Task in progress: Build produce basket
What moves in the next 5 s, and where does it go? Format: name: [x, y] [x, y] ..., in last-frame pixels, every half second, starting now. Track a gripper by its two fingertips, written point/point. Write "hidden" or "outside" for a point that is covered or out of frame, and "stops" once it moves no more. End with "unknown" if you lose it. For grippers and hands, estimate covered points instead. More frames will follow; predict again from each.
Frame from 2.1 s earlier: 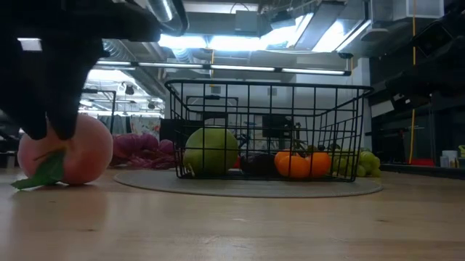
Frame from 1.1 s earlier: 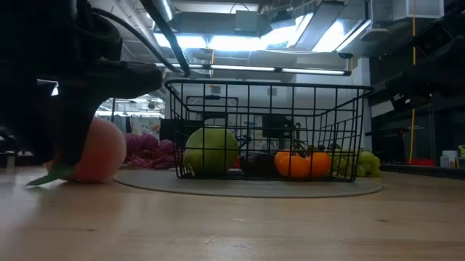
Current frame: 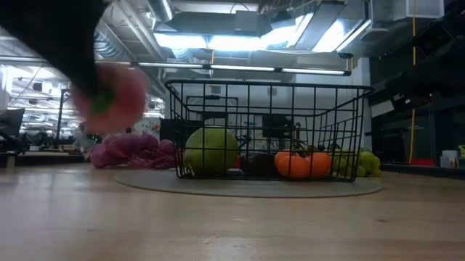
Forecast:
pink peach with leaf: [110, 99] [192, 31] [239, 80] [263, 129] [291, 139] [303, 143] [305, 143] stops
robot's left gripper: [92, 96]/[92, 96] [204, 3]/[204, 3] [242, 47]/[242, 47] [245, 61]/[254, 60] [246, 56]/[255, 55] [217, 44]/[223, 47] [175, 25]/[179, 27] [140, 62]/[145, 63] [148, 95]/[150, 93] [139, 111]/[139, 109] [128, 110]/[126, 108]
robot's right gripper: [397, 92]/[381, 100] [396, 92]/[381, 100] [396, 92]/[381, 100] [396, 92]/[381, 100] [397, 92]/[381, 100] [377, 73]/[366, 83] [367, 56]/[359, 64] [372, 18]/[371, 25] [373, 17]/[373, 23] [367, 23]/[368, 29] [367, 23]/[367, 30]

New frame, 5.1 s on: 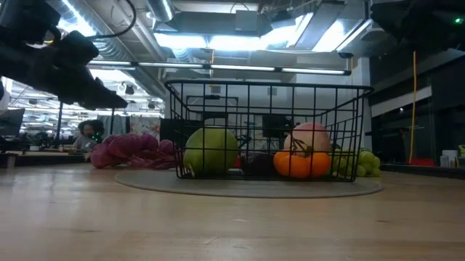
robot's left gripper: [127, 105]/[124, 102] [127, 88]/[124, 83] stops
robot's right gripper: [367, 23]/[367, 30] [354, 13]/[356, 19] [325, 26]/[331, 27] [326, 96]/[333, 96] [309, 140]/[317, 141] [303, 149]/[313, 150] [322, 161]/[339, 159] [319, 165]/[336, 164] stops

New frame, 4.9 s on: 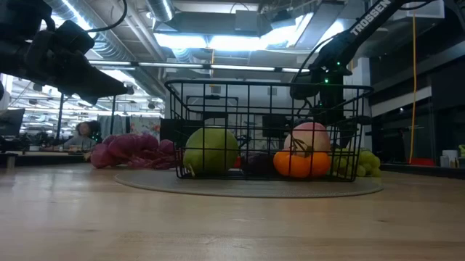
yellow banana: hidden hidden hidden hidden hidden hidden hidden hidden hidden [248, 75] [247, 53]
robot's right gripper: [317, 165]/[335, 164] [318, 166]/[336, 165] [317, 165]/[335, 164] [315, 162]/[334, 162] [314, 170]/[334, 171] [311, 162]/[330, 161] [327, 178]/[348, 177] [329, 184]/[340, 184] [302, 154]/[309, 155] [263, 109]/[268, 112] [251, 71]/[253, 76]

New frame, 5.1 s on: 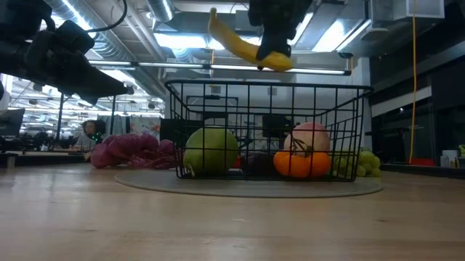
yellow banana: [247, 48] [248, 43] [249, 38] [249, 38] [251, 51] [251, 107] [248, 133] [246, 148] stops
robot's right gripper: [255, 70]/[256, 75] [261, 66]/[261, 72] [258, 62]/[259, 70] [258, 61]/[259, 70] [260, 63]/[259, 70] [267, 73]/[267, 82] [280, 77]/[282, 88] [324, 84]/[326, 85] [343, 86]/[353, 87] [340, 135]/[351, 138] [354, 154]/[370, 153]

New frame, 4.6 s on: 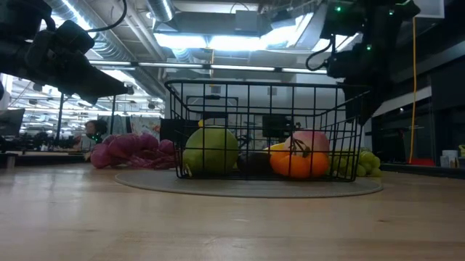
green grape bunch: [355, 163] [355, 163] [356, 163] [356, 159] [352, 144] [307, 79] [277, 48] [268, 51] [269, 56] [271, 26] [272, 26]
robot's right gripper: [342, 136]/[353, 137] [355, 161]/[372, 159] [353, 174]/[371, 174] [359, 175]/[361, 175] [346, 141]/[346, 141] [310, 75]/[310, 75] [269, 38]/[269, 38] [264, 45]/[264, 45] [264, 47]/[264, 48] [264, 26]/[263, 28] [263, 20]/[262, 21]

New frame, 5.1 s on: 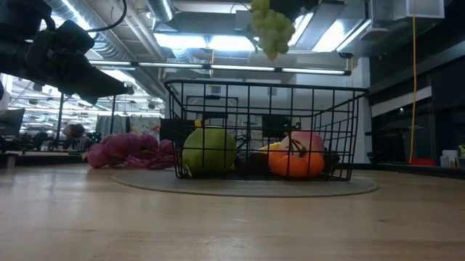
yellow banana: [243, 148] [250, 149] [260, 148] stops
green grape bunch: [272, 28] [253, 134] [245, 140] stops
robot's right gripper: [264, 20]/[262, 22] [267, 16]/[260, 27] [261, 43]/[263, 47] [285, 76]/[295, 80] [283, 125]/[294, 129] [265, 145]/[273, 149] [280, 158]/[288, 160] [283, 160]/[291, 161] [287, 169]/[296, 169] [319, 170]/[329, 167] [310, 153]/[320, 151]

